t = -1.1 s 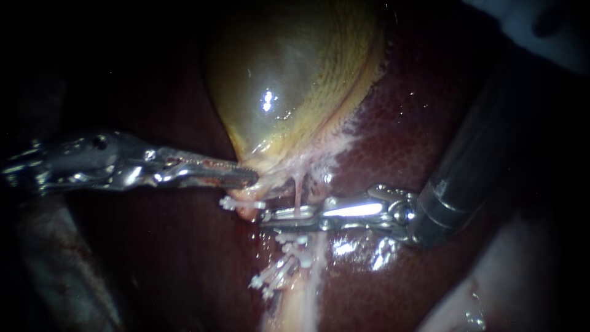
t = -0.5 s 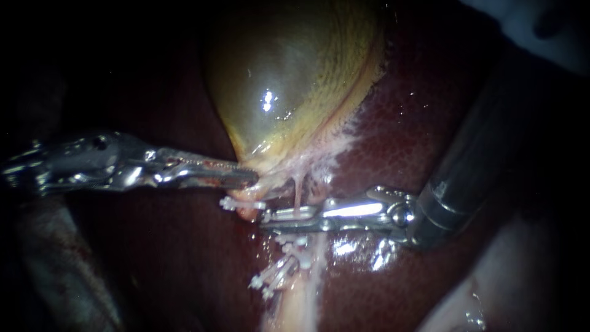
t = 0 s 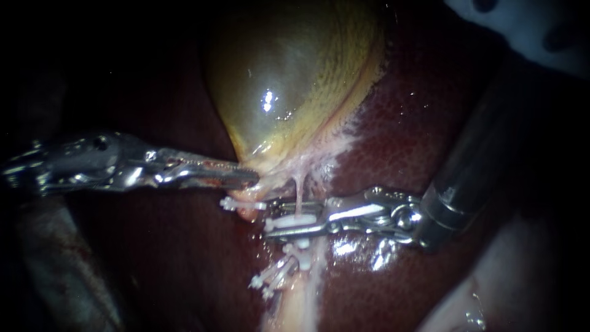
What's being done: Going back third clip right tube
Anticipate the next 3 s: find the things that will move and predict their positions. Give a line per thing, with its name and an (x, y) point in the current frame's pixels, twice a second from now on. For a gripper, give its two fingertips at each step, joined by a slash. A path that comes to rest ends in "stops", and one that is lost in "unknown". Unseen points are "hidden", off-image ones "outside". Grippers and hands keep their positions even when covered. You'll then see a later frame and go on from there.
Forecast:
white surgical clip: (290, 222) (286, 220) (294, 215) (293, 214) (298, 214) (302, 215) (306, 215)
yellow-green gallbladder: (288, 81) (288, 81) (288, 81) (288, 81) (293, 83) (297, 84) (301, 85)
left gripper: (258, 173)/(255, 183) (258, 174)/(256, 183) (259, 174)/(256, 184) (262, 175)/(259, 184) (270, 178)/(266, 187) (278, 182)/(274, 190) (284, 184)/(280, 193)
right gripper: (268, 205)/(265, 235) (264, 204)/(258, 239) (272, 200)/(265, 240) (291, 195)/(286, 231) (322, 188)/(315, 225) (352, 180)/(343, 218) (377, 174)/(366, 213)

